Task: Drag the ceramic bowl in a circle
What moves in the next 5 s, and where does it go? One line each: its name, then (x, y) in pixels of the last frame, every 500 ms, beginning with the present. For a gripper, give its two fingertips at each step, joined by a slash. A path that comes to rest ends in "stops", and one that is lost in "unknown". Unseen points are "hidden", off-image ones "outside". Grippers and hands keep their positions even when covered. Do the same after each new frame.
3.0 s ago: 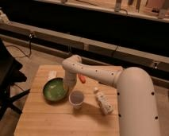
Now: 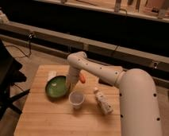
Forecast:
green ceramic bowl: (58, 87) (57, 88) (57, 89) (56, 91) (56, 92) (56, 92) (56, 93) (57, 93) (57, 94) (57, 95) (56, 96)
robot's right gripper: (72, 90)/(69, 89) (67, 91)/(64, 91) (64, 94)/(60, 94) (72, 97)/(68, 96) (71, 92)/(67, 92) (63, 92)/(60, 92) (71, 92)/(67, 92) (70, 92)/(66, 92) (73, 93)/(69, 92) (66, 91)/(63, 92) (61, 99)/(57, 100)

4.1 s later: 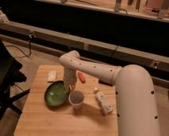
green ceramic bowl: (57, 94) (57, 95) (56, 96) (56, 97) (56, 98) (56, 98) (56, 99) (56, 99) (57, 98) (58, 98) (57, 97)
robot's right gripper: (72, 92)/(68, 92) (64, 92)/(60, 92) (61, 101)/(58, 102) (68, 98)/(64, 98) (70, 97)/(66, 97) (70, 96)/(66, 96) (72, 95)/(69, 95) (73, 94)/(69, 95) (73, 93)/(70, 94) (75, 93)/(71, 94) (71, 90)/(68, 91)

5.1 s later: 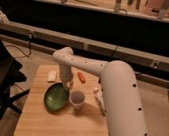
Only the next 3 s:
green ceramic bowl: (57, 97) (49, 97) (45, 103) (48, 99) (52, 98) (52, 98) (55, 97)
robot's right gripper: (71, 90)/(67, 91) (63, 89)/(59, 91) (62, 95)/(57, 97) (61, 91)/(60, 92) (65, 90)/(64, 91) (66, 90)/(65, 90) (69, 90)/(68, 90)

